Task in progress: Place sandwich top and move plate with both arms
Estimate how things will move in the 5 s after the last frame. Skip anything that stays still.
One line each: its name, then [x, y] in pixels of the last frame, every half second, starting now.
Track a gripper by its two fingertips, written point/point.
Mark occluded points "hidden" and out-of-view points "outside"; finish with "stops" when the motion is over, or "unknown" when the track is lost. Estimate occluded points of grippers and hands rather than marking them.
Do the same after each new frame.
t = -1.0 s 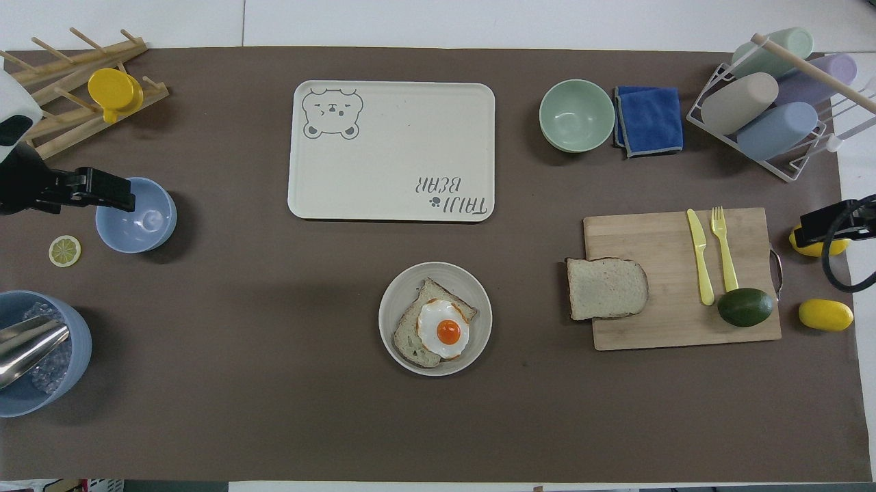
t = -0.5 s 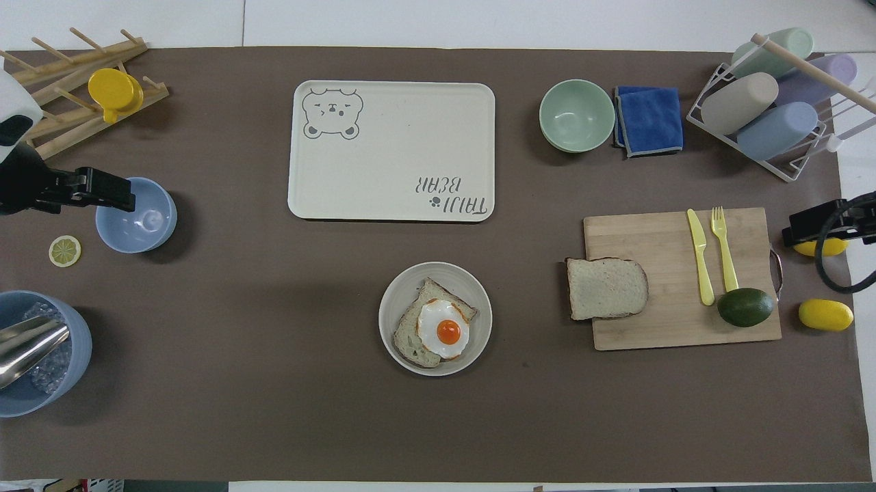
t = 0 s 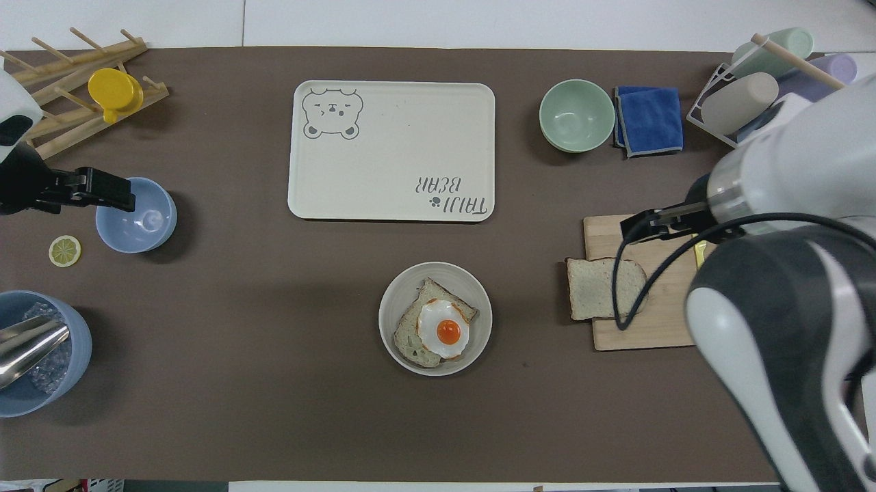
plain bread slice: [606, 288] [606, 288] [606, 288] [606, 287] [582, 284] [464, 304] [445, 310] stops
robot's left gripper: [125, 201]/[54, 204] [125, 201]/[54, 204] [125, 201]/[54, 204] [125, 201]/[54, 204] [127, 201]/[55, 204] [127, 201]/[56, 204] [127, 201]/[56, 204] [128, 201]/[57, 204] [199, 224]/[135, 225] [326, 264]/[275, 267] [382, 299]/[337, 299]
robot's right gripper: [696, 224]/[629, 236] [590, 255]/[538, 263] [604, 275]/[558, 285] [605, 284]/[572, 293] [580, 276]/[573, 278] [447, 309]/[443, 311] [422, 314]/[416, 316] [467, 272]/[416, 276] [703, 227]/[630, 226] [814, 228]/[741, 233] [838, 231]/[765, 234]

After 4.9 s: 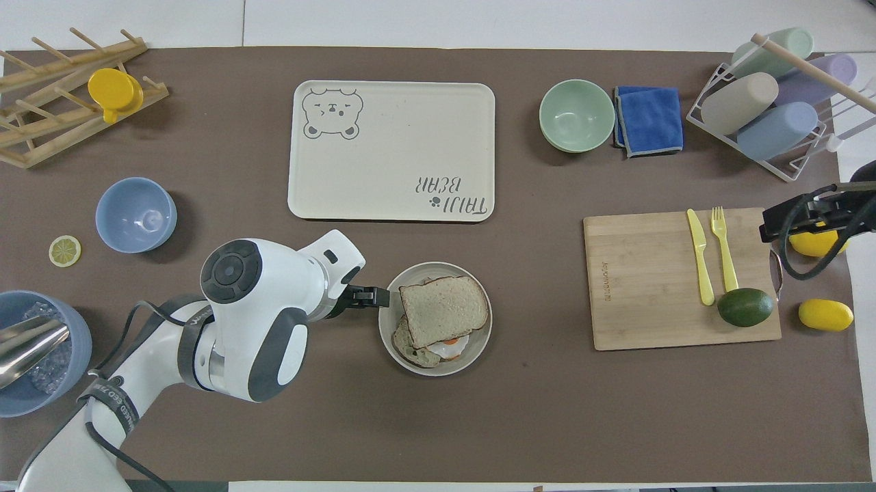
plain bread slice: [443, 310] [443, 310] [443, 310] [440, 307] [426, 273] [393, 177] [392, 147] [391, 134] stops
round white plate: [435, 318] [435, 318] [435, 318] [431, 315] [416, 283] [387, 191] [386, 161] [386, 147] stops
bread slice with egg topping: [433, 324] [433, 324] [432, 324] [429, 320] [413, 289] [383, 199] [383, 168] [384, 154] stops
fried egg: [443, 328] [443, 328] [443, 328] [440, 325] [426, 294] [398, 203] [397, 171] [397, 157] stops
robot's left gripper: [379, 297]/[334, 297] [386, 307]/[349, 307] [388, 311]/[359, 312] [384, 316]/[382, 316] [361, 288]/[358, 288] [333, 196]/[331, 197] [333, 155]/[332, 155] [336, 153]/[328, 156] [296, 126]/[254, 145] [176, 128]/[114, 146] [139, 194]/[67, 203]

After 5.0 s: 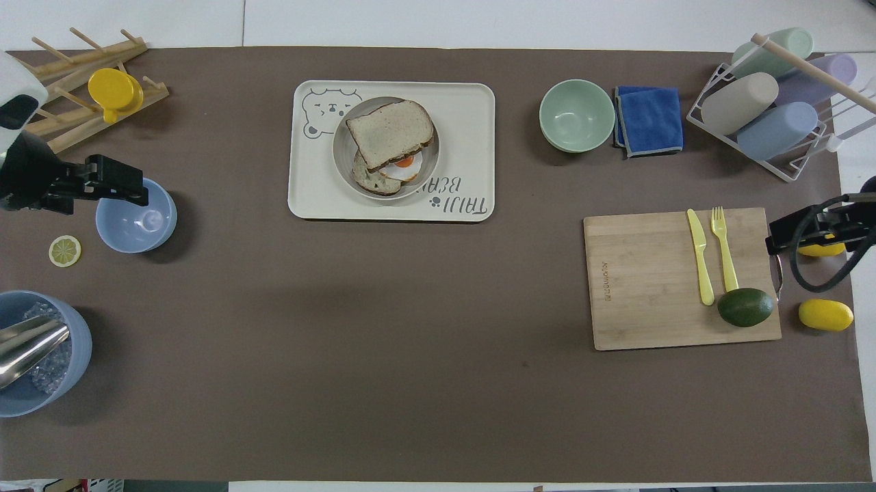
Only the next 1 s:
robot's left gripper: [139, 195]/[67, 204] [150, 221]/[83, 227] [121, 228]/[48, 234]

